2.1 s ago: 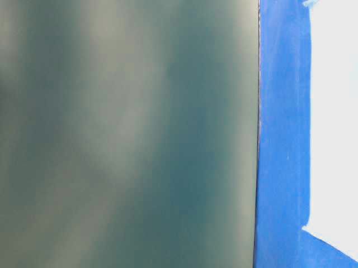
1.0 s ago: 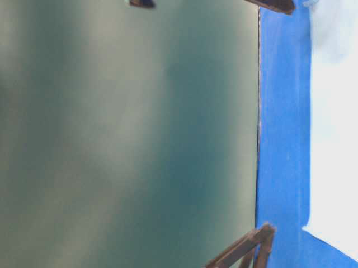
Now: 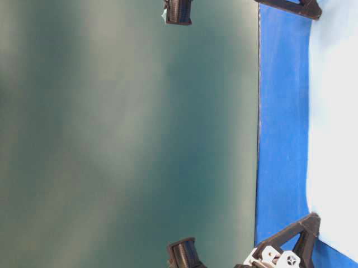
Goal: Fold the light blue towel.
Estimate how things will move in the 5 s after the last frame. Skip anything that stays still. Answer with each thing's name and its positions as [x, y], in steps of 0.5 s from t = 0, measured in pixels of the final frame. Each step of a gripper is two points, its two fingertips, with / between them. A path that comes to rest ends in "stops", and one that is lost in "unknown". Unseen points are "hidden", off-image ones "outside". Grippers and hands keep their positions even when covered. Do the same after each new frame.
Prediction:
light blue towel: [334, 123] [326, 124] [318, 126] [328, 127] hidden hidden hidden hidden hidden hidden hidden
left gripper: [314, 214]/[318, 217] [301, 220]/[305, 223] [288, 225]/[291, 228] [312, 237]/[317, 242] outside outside outside [345, 240]/[349, 247] [357, 239]/[357, 249] [357, 250]/[357, 261] [341, 257]/[342, 265]
right gripper: [317, 18]/[321, 13] [301, 13]/[305, 9] [286, 8]/[290, 4] outside outside outside outside outside outside outside outside

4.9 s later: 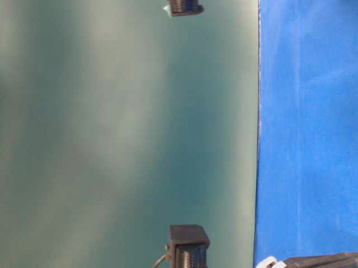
light blue towel: hidden [315, 135] [287, 133] [268, 119] [265, 73] [261, 28] [278, 7] [326, 31] [324, 79] [328, 93] [329, 97]
left gripper: [357, 256]/[357, 265] [278, 260]/[283, 265] [229, 260]/[234, 265] [202, 180]/[209, 186] [191, 52]/[199, 58] [194, 6]/[205, 12] outside [321, 32]/[337, 34] [347, 112]/[354, 120] [355, 114]/[357, 146] [286, 170]/[309, 208]
right gripper: outside outside outside [194, 29]/[197, 26] [174, 83]/[178, 79] [180, 85]/[183, 82] outside [241, 86]/[244, 82] [253, 119]/[257, 115] [255, 132]/[259, 128] [222, 112]/[226, 107]

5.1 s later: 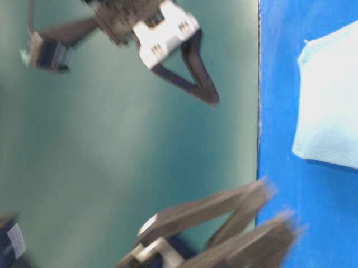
light blue towel: [329, 98] [329, 98] [329, 98] [329, 98] [329, 98] [329, 98] [327, 99] [321, 103] [312, 103] [306, 100] [336, 87]
left gripper: [268, 186]/[296, 223] outside outside outside [273, 158]/[279, 162] [309, 149]/[314, 153] [306, 146]/[310, 150] [293, 160]/[297, 164] [278, 160]/[282, 164] [264, 158]/[269, 161] [328, 169]/[331, 177]
right gripper: [213, 106]/[218, 101] outside outside outside [279, 50]/[283, 45] [311, 57]/[315, 52] [307, 58]/[311, 53] [292, 62]/[296, 57] [271, 63]/[275, 58] [265, 48]/[269, 42] [321, 15]/[326, 13]

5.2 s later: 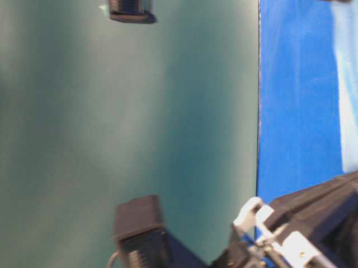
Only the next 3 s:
light blue towel: [348, 81] [350, 90] stops
left gripper: [355, 174]/[357, 183] [357, 188]/[357, 201] [357, 176]/[357, 218] [259, 212]/[277, 235] outside outside outside
right gripper: [344, 1]/[350, 1] [355, 3]/[357, 1] [355, 7]/[357, 2] outside outside outside outside

